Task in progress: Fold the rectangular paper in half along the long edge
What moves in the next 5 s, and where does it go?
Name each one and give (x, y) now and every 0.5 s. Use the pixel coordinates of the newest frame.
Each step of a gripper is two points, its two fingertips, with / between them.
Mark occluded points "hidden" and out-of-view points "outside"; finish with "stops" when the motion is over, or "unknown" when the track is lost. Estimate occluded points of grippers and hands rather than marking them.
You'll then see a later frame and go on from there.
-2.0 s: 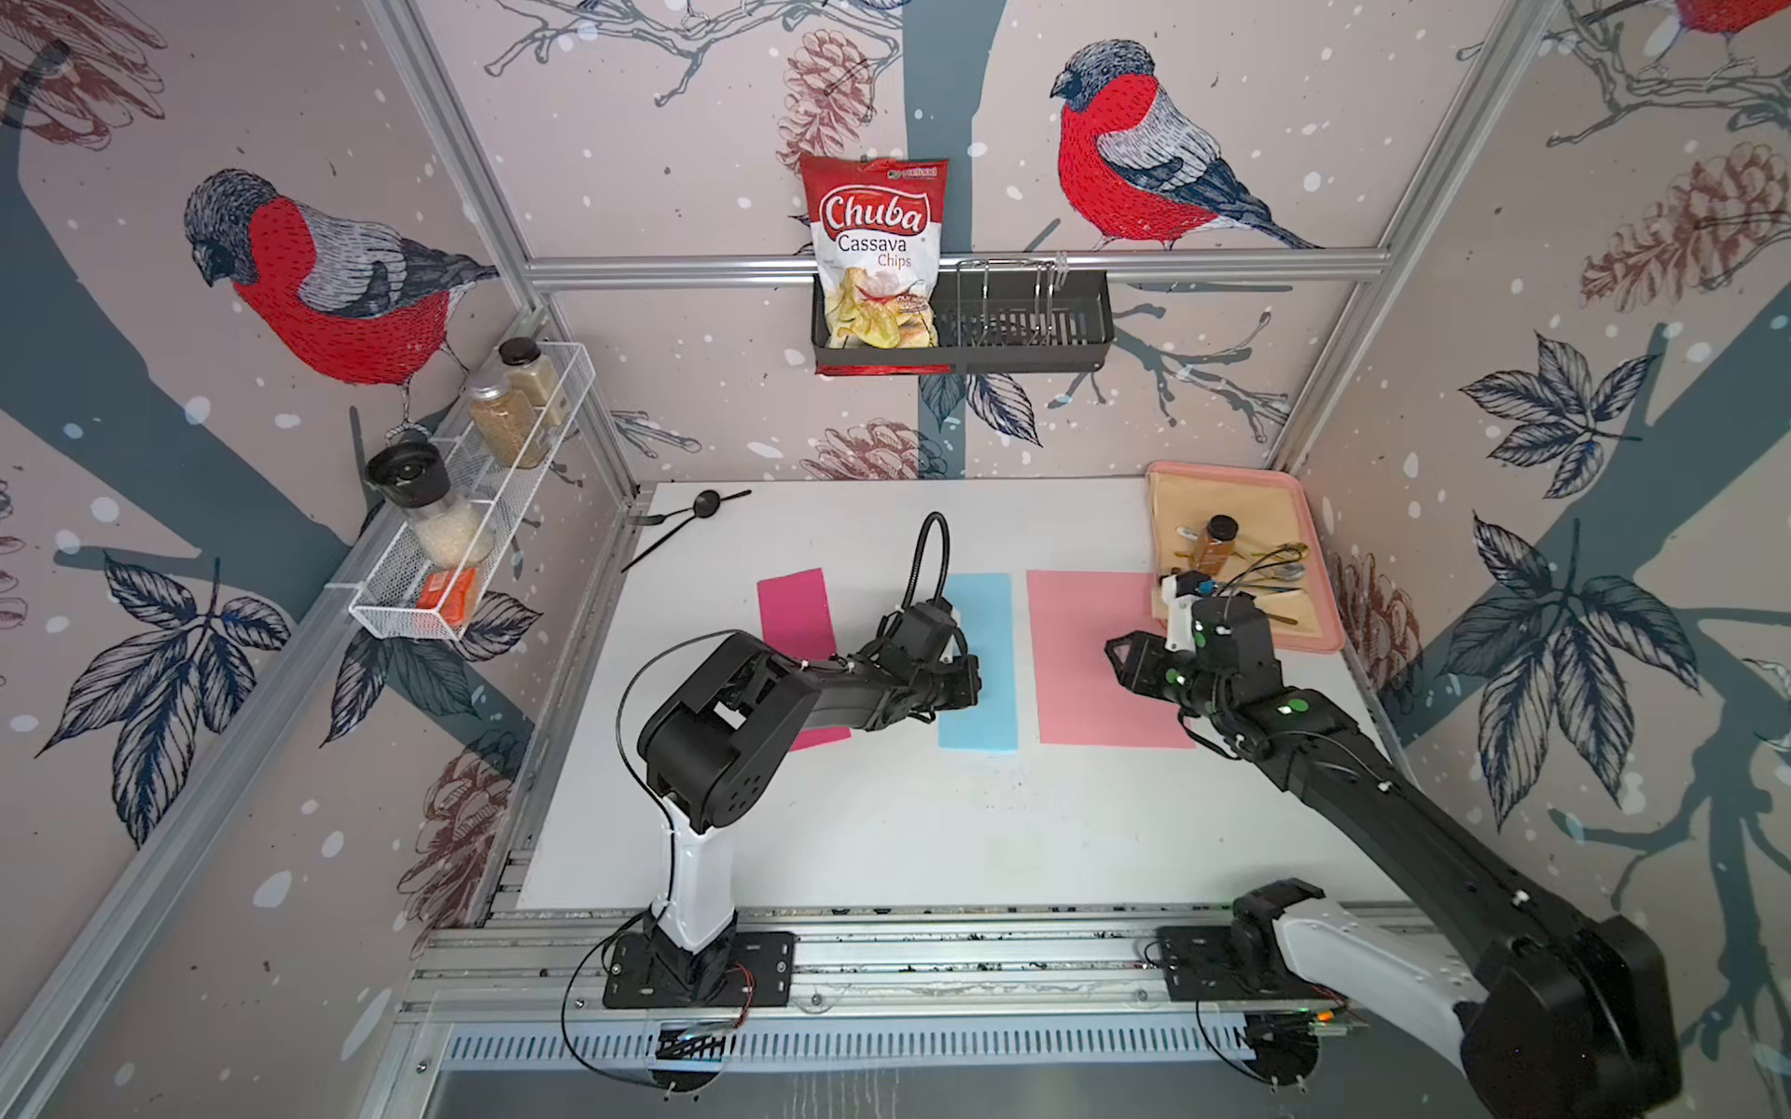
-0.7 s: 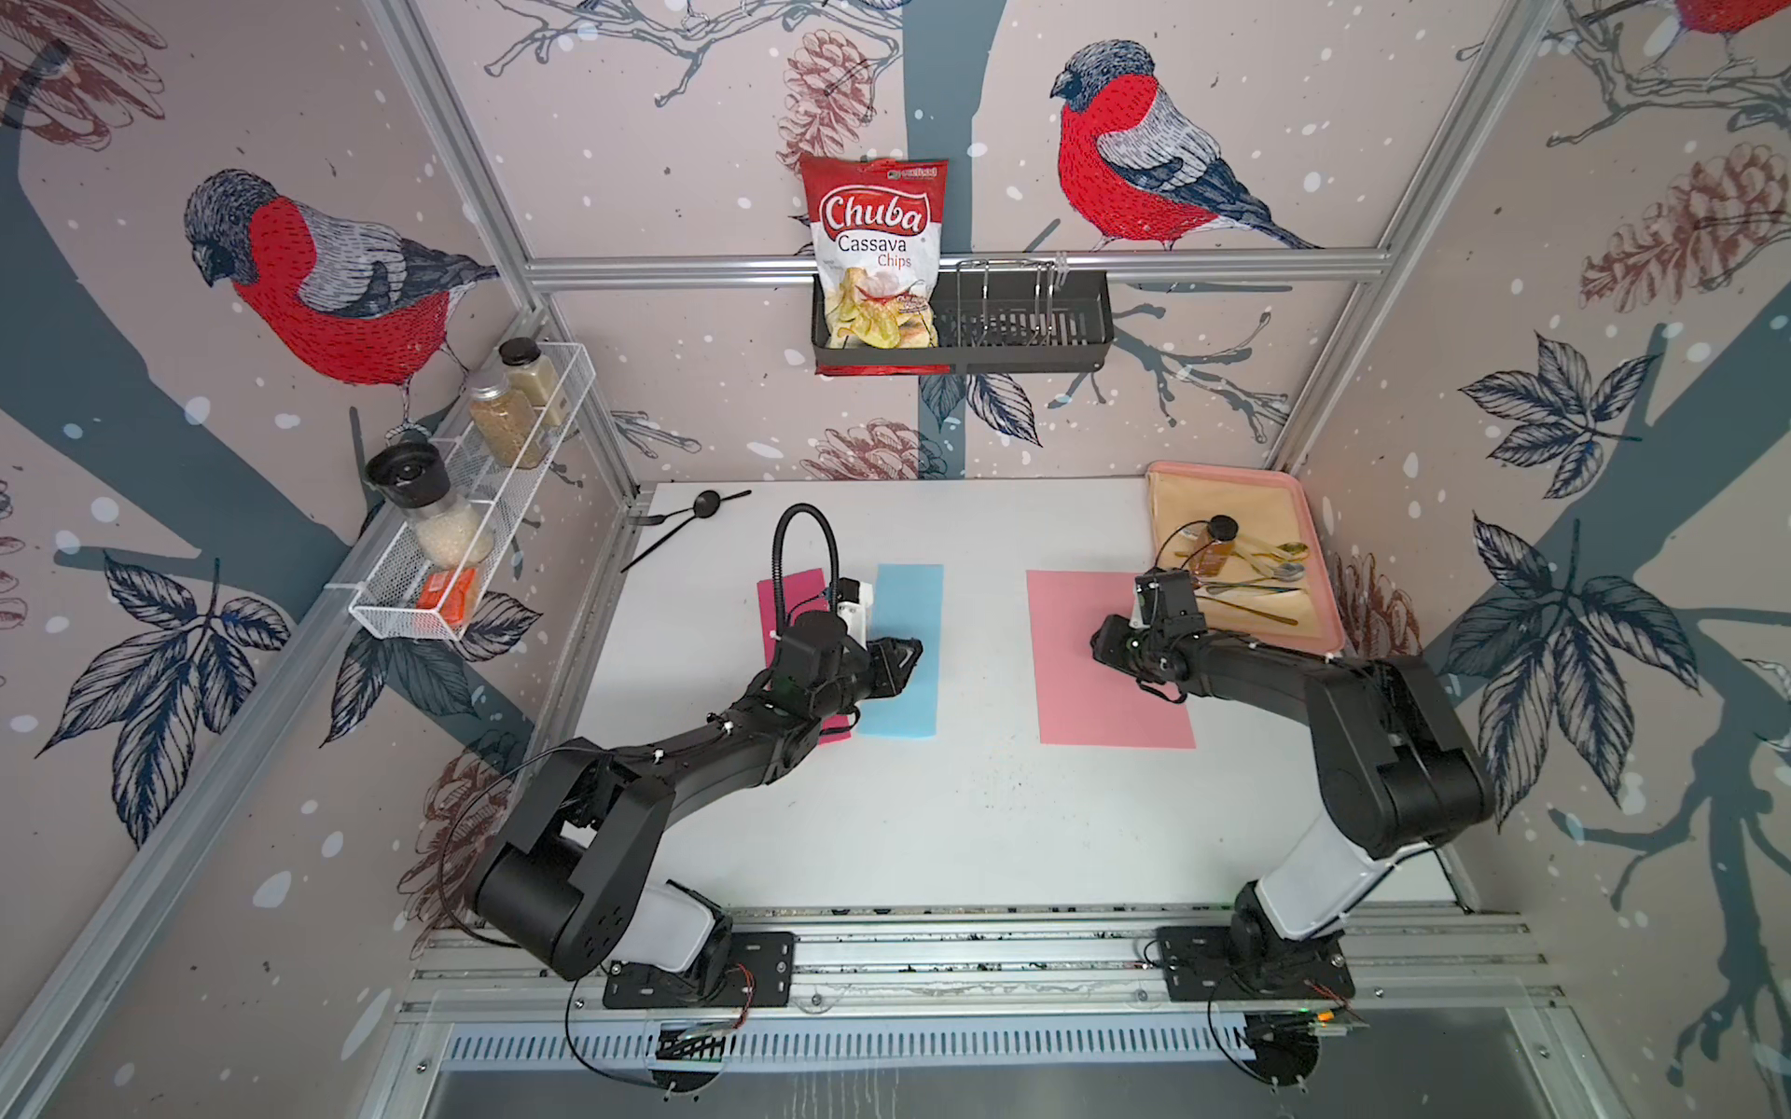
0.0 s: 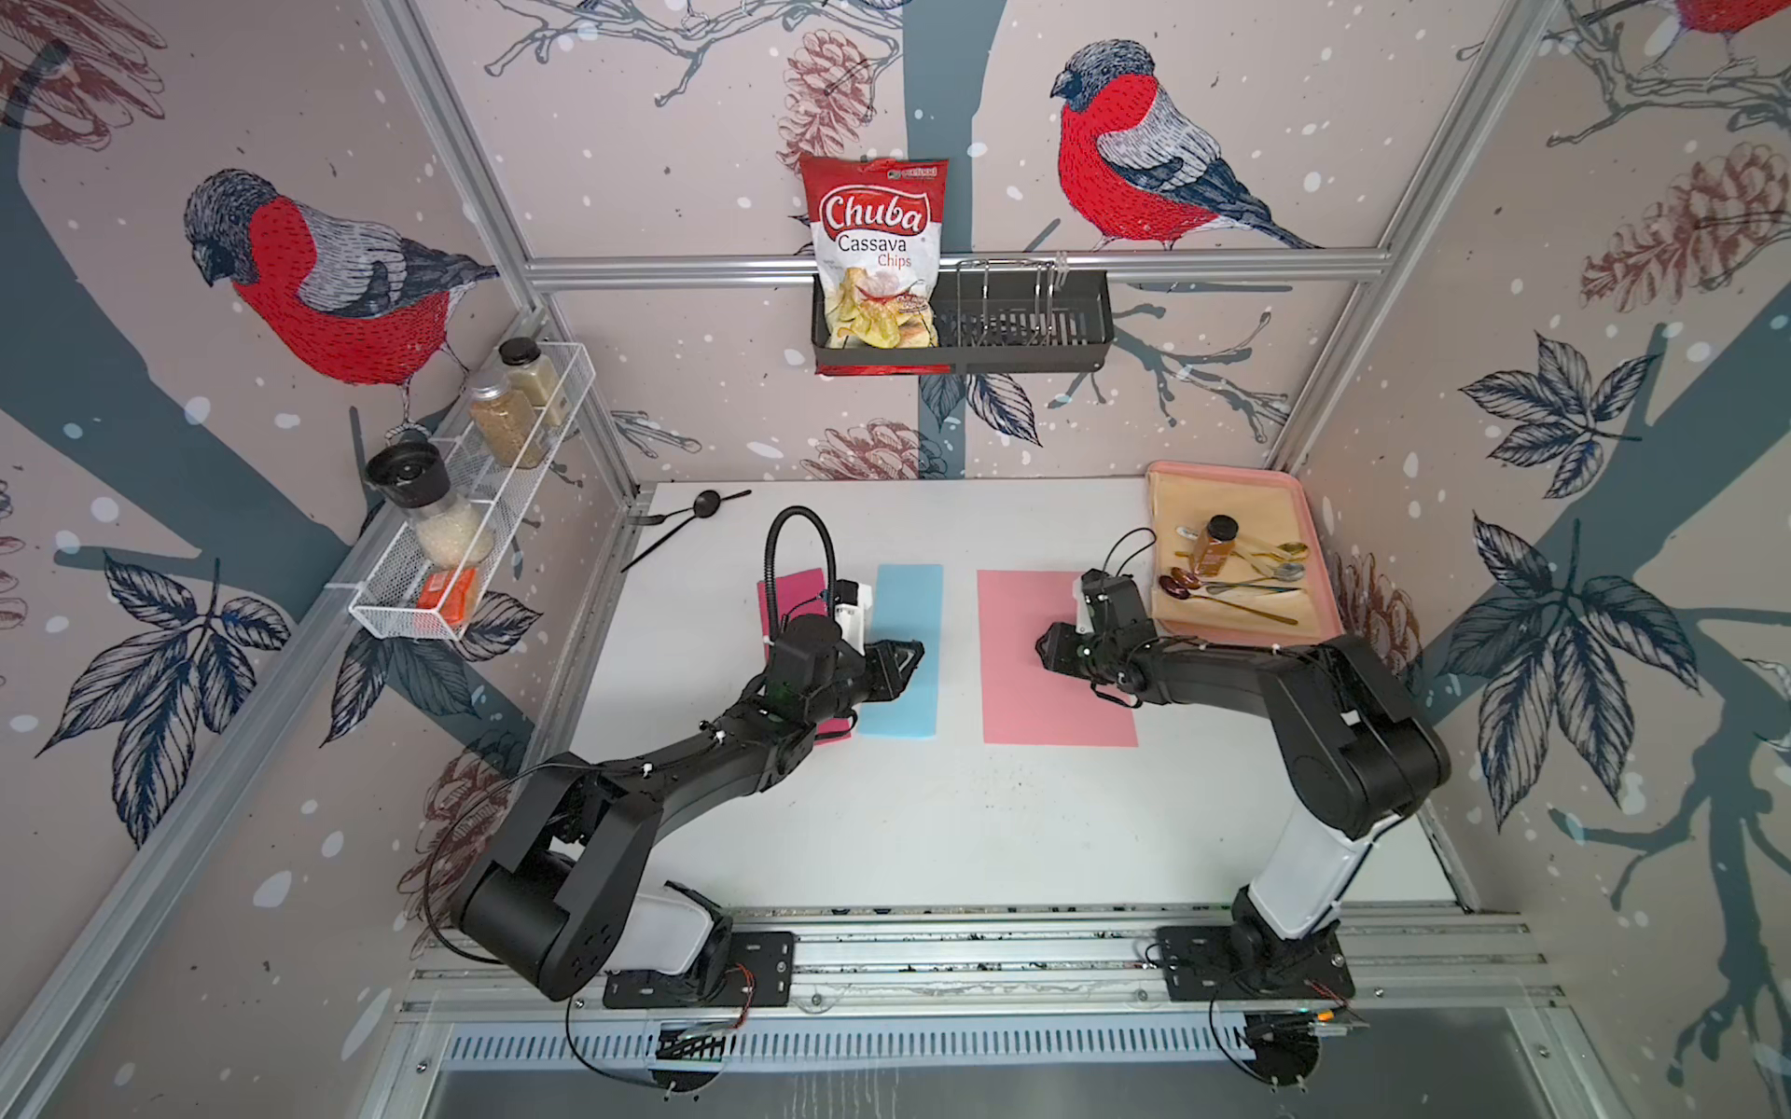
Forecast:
robot's left gripper: (907, 651)/(921, 650) (917, 656)/(924, 654) (971, 666)/(972, 666) (963, 667)/(964, 667) (970, 665)/(971, 665) (976, 664)/(976, 664) stops
robot's right gripper: (1037, 648)/(1060, 653) (1030, 638)/(1058, 646) (1103, 652)/(1133, 666) (1094, 666)/(1125, 681) (1082, 656)/(1111, 670) (1074, 657)/(1101, 670) (1057, 659)/(1082, 672) stops

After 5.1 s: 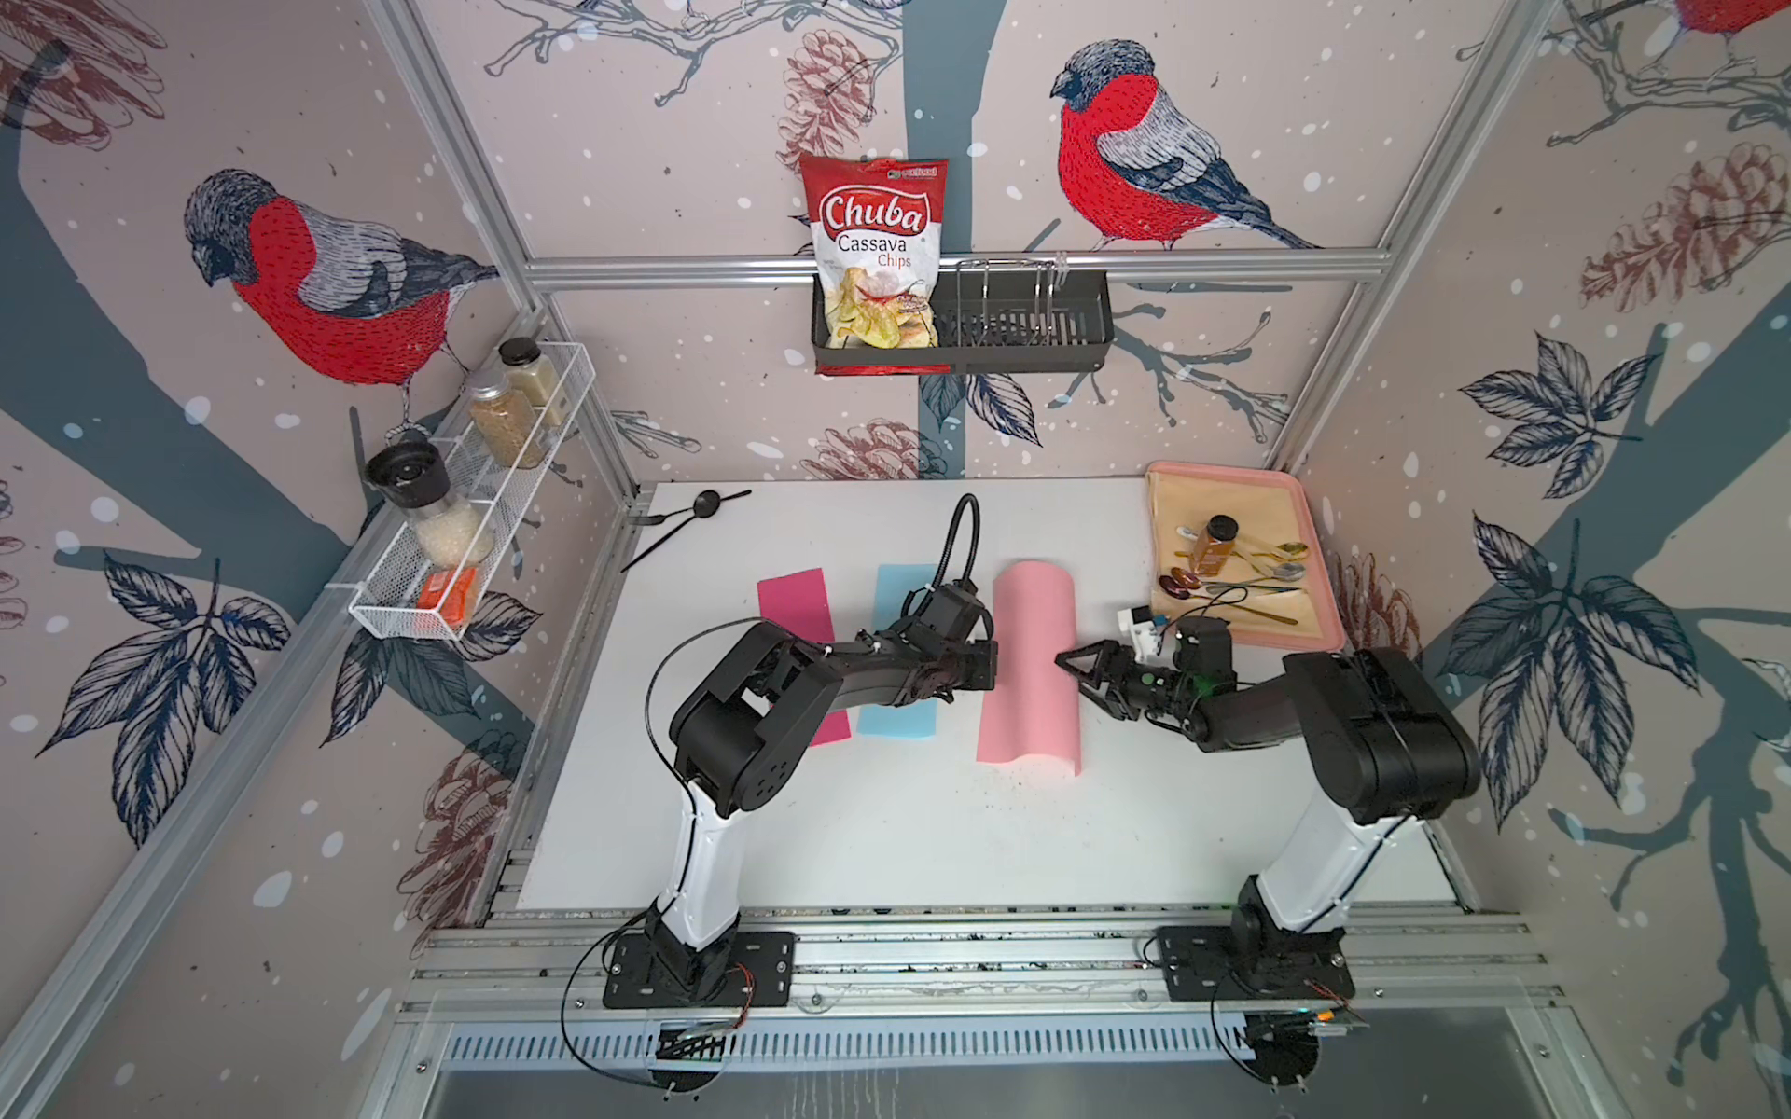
robot's right gripper: (1056, 661)/(1070, 681) (1053, 665)/(1065, 682) (1048, 658)/(1057, 678) (1028, 644)/(1039, 662) (1038, 651)/(1059, 668) (1066, 643)/(1100, 657) (1089, 666)/(1130, 683) (1070, 660)/(1109, 677) (1050, 663)/(1086, 679) (1035, 655)/(1069, 669) (1016, 655)/(1049, 667)

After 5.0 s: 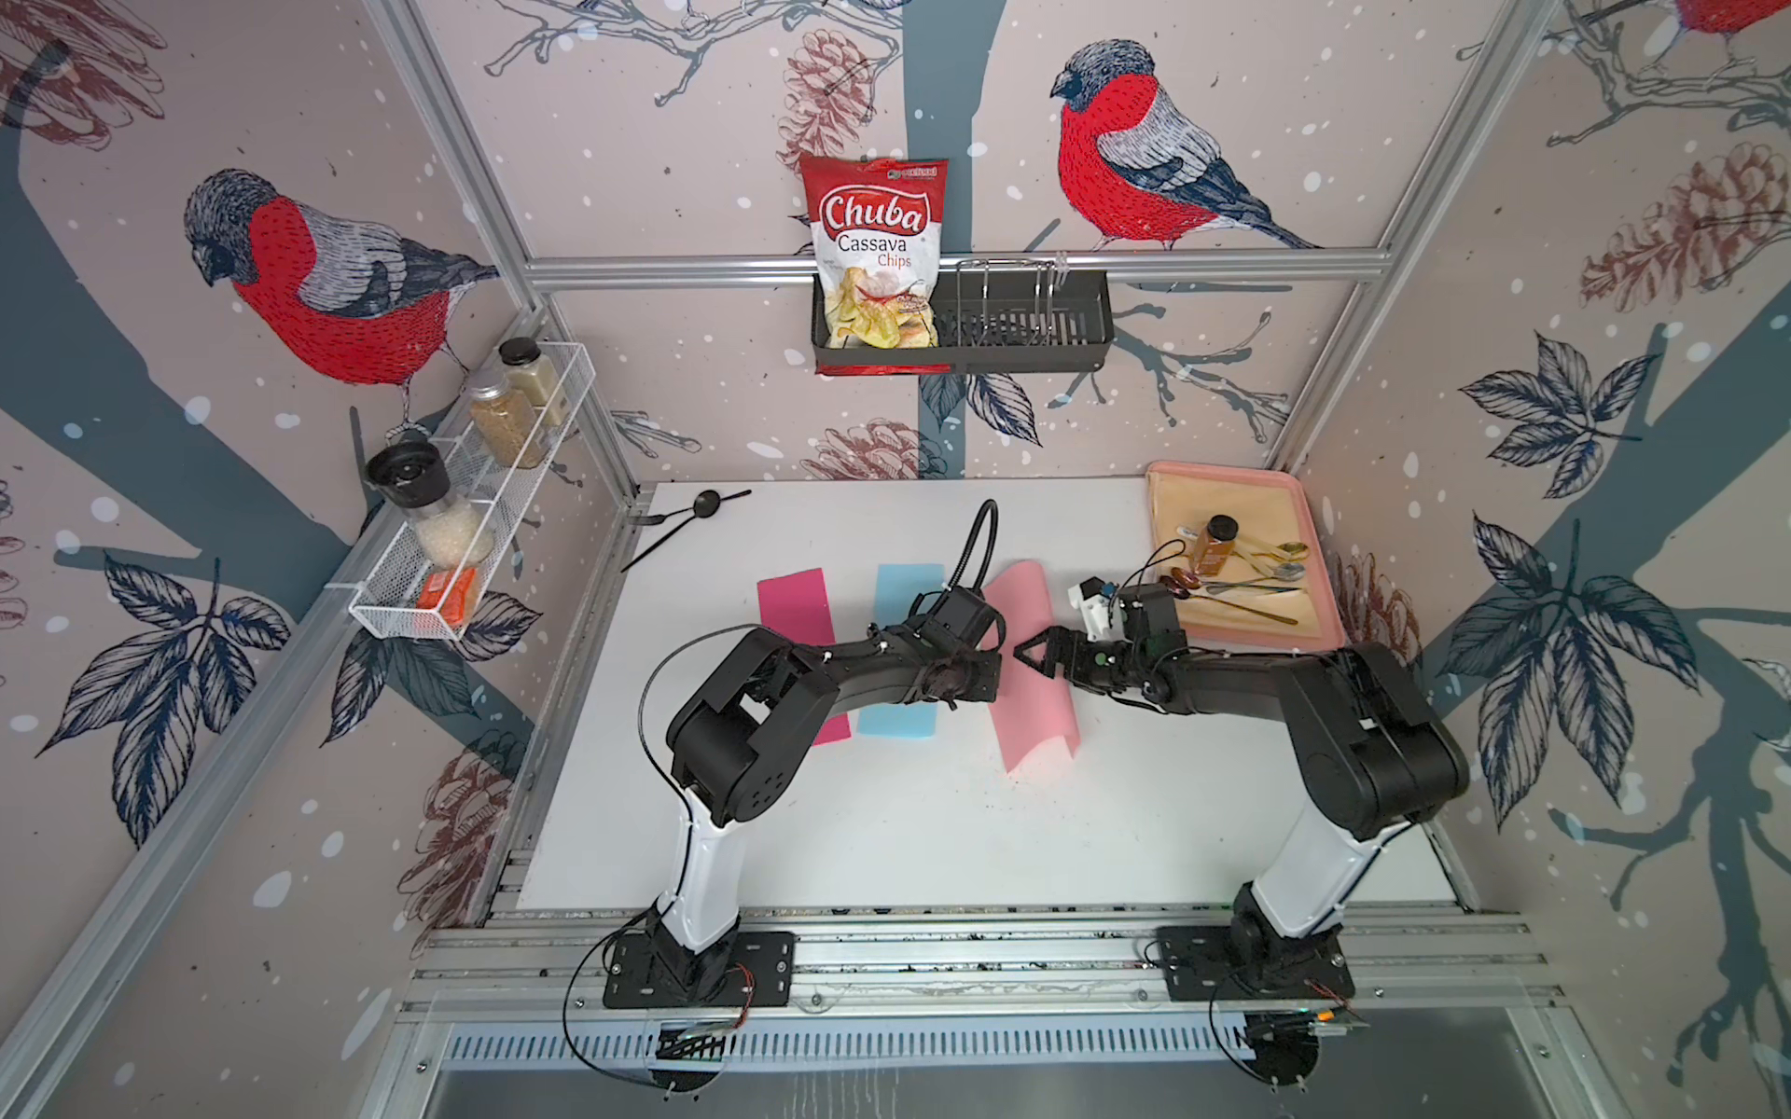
light pink paper sheet: (1030, 663) (1033, 663) (1033, 666) (1030, 669) (1049, 641) (1086, 590) (1111, 576) (1100, 576) (1103, 573) (1094, 573) (1117, 576)
robot's left gripper: (985, 681)/(985, 681) (989, 680)/(989, 680) (990, 679)/(990, 679) (986, 678)/(986, 678) (962, 636)/(970, 637) (948, 593)/(966, 599) (1025, 604)/(1037, 615) (1052, 606)/(1065, 620) (1070, 614)/(1088, 632) stops
robot's right gripper: (1016, 655)/(1049, 667) (1012, 664)/(1040, 673) (1014, 672)/(1031, 677) (1021, 676)/(1030, 680) (1030, 646)/(1035, 650) (1079, 598)/(1075, 599) (1114, 584)/(1104, 586) (1103, 583)/(1093, 587) (1104, 579)/(1094, 583) (1100, 578)/(1088, 583) (1113, 570)/(1102, 575)

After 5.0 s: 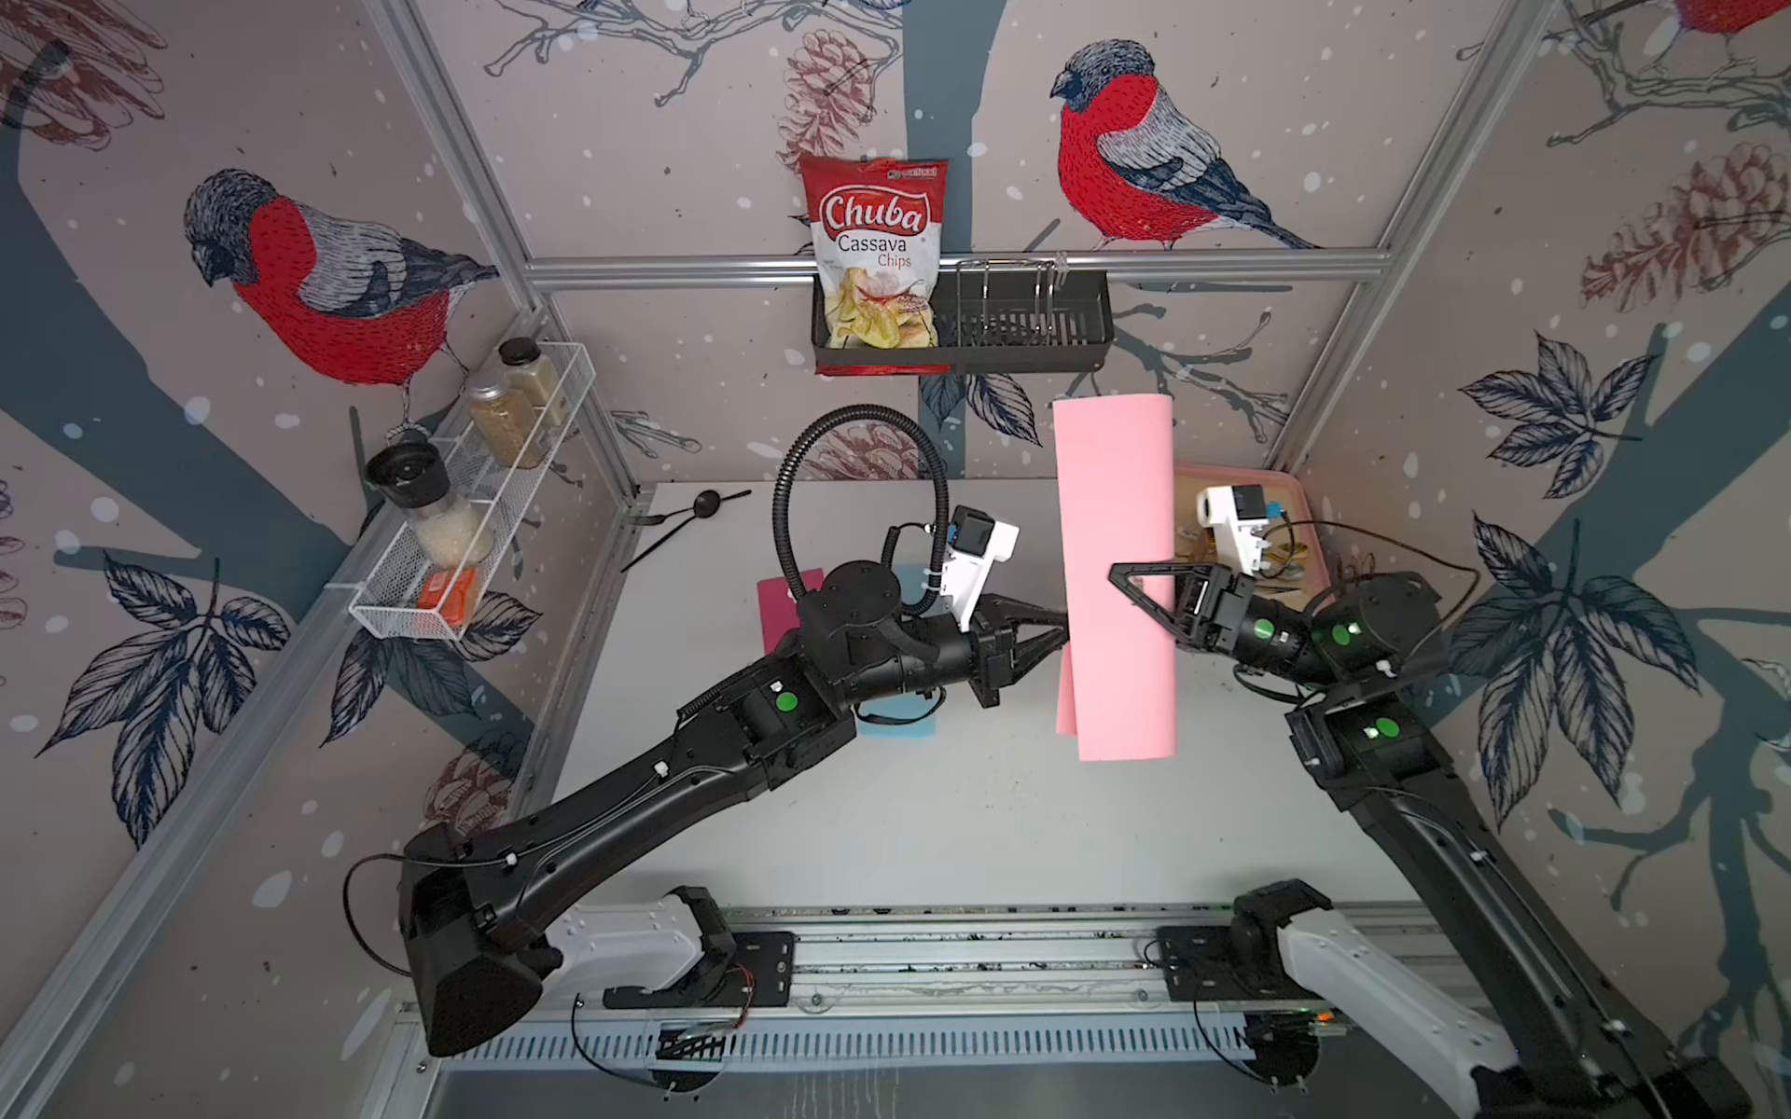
robot's right gripper: (1113, 570)/(1102, 575) (1119, 568)/(1112, 571) (1122, 566)/(1116, 569) (1125, 565)/(1119, 567) (1127, 564)/(1122, 565) (1123, 567)/(1116, 569) (1122, 568)/(1117, 569) (1124, 576)/(1118, 576) (1130, 600)/(1120, 600) (1124, 611)/(1114, 610) (1118, 610)/(1111, 609)

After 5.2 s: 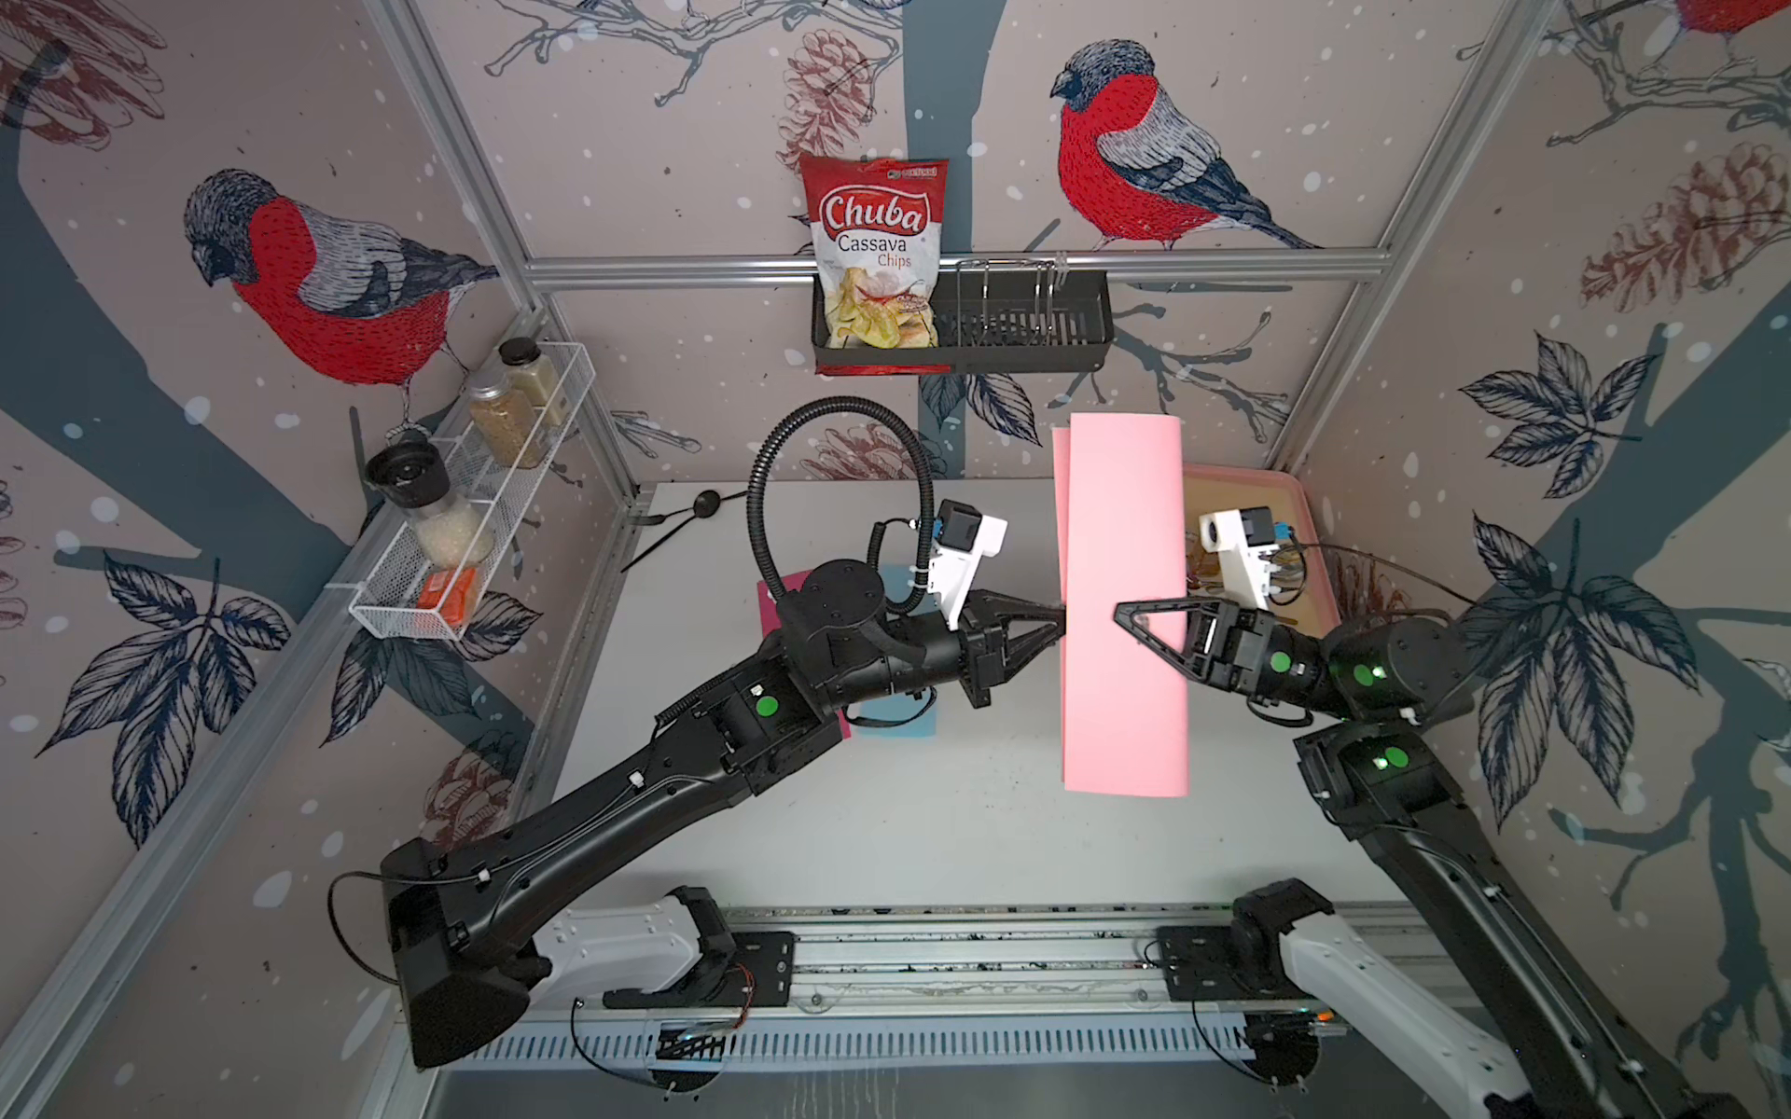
robot's left gripper: (1072, 619)/(1072, 620) (1069, 616)/(1074, 621) (1069, 615)/(1074, 620) (1071, 618)/(1072, 618) (1072, 618)/(1072, 618) (1067, 614)/(1076, 623) (1027, 597)/(1050, 623) (1050, 601)/(1071, 630) (1061, 607)/(1081, 634) (1069, 614)/(1080, 628) (1075, 620)/(1076, 620)

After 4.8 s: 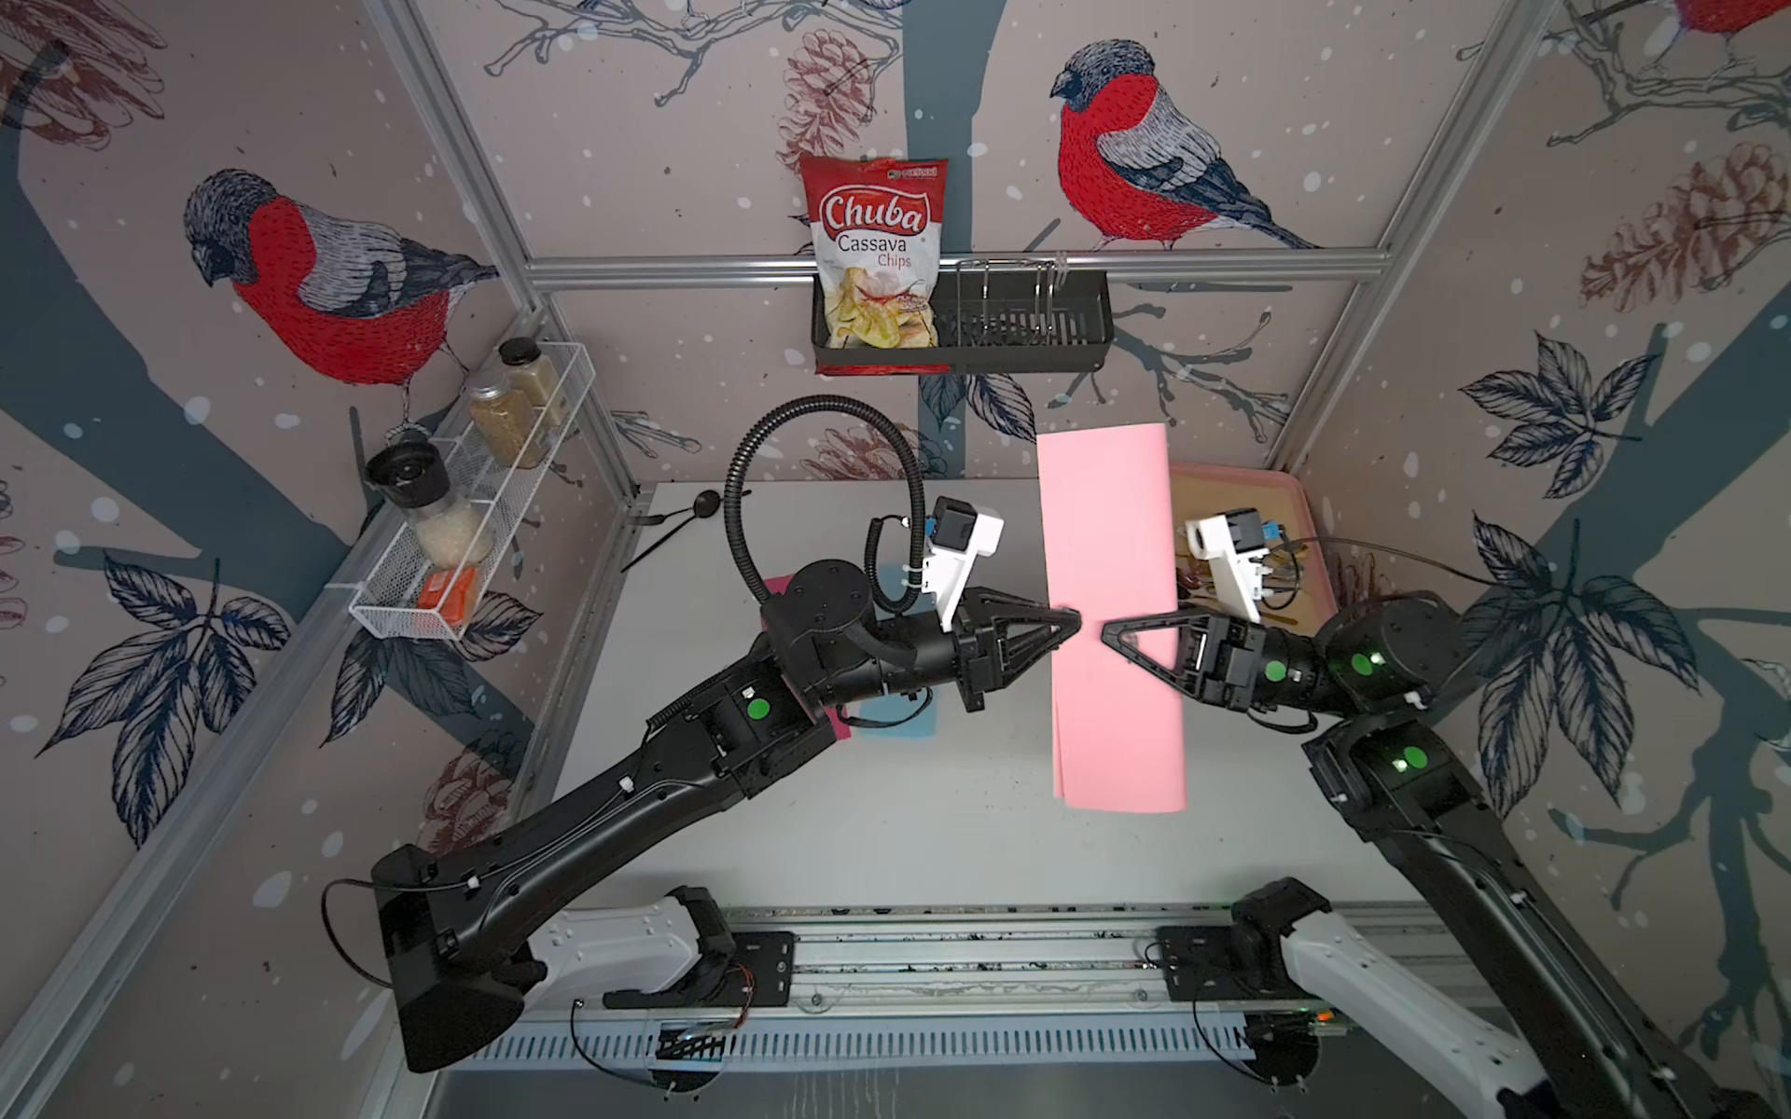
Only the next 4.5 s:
robot's right gripper: (1105, 630)/(1098, 626) (1108, 649)/(1100, 641) (1110, 652)/(1105, 647) (1109, 646)/(1104, 640) (1125, 599)/(1118, 586) (1133, 584)/(1128, 574) (1136, 577)/(1133, 571) (1137, 577)/(1134, 572) (1139, 579)/(1132, 571) (1149, 652)/(1127, 625)

